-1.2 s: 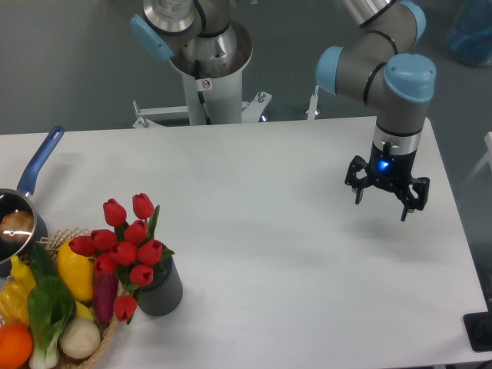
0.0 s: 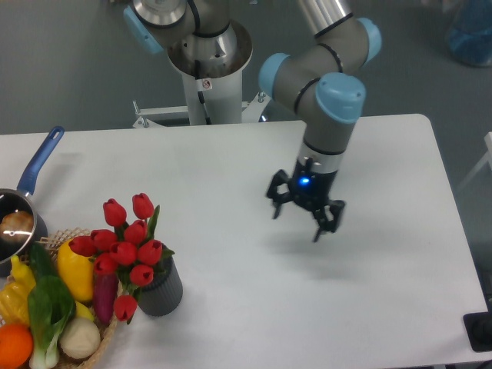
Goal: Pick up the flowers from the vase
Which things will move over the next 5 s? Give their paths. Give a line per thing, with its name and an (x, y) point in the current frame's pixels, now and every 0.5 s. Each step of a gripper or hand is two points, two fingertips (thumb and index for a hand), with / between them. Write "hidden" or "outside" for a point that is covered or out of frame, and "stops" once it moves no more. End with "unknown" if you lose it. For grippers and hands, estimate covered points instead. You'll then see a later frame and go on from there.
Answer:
red tulip bouquet: (127, 255) (127, 255) (127, 255) (127, 255) (103, 255) (112, 254) (114, 239) (104, 201) (150, 166) (262, 179) (348, 201)
dark grey ribbed vase: (152, 278) (152, 278) (152, 278) (152, 278) (149, 276) (150, 269) (151, 265) (150, 264) (150, 264) (150, 264) (151, 268)
gripper: (315, 237)/(278, 217) (248, 250)/(213, 220) (195, 250)/(163, 214) (160, 255)/(133, 216) (130, 245)/(123, 233) (137, 239)/(137, 239) (145, 224)/(145, 224) (127, 177)/(127, 177) (168, 129)/(168, 129) (280, 159)/(280, 159) (344, 181)/(344, 181)

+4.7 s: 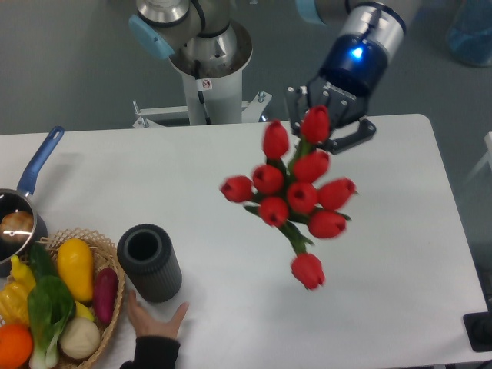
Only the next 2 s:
red tulip bouquet: (296, 193) (374, 205) (382, 218) (379, 211) (377, 207)
dark grey ribbed vase: (150, 264) (151, 271) (155, 297) stops
human hand: (186, 304)/(131, 292) (181, 294)/(128, 285) (186, 327)/(125, 311) outside outside
gripper: (301, 171)/(301, 171) (361, 181)/(361, 181) (382, 189)/(382, 189) (392, 183)/(392, 183) unknown

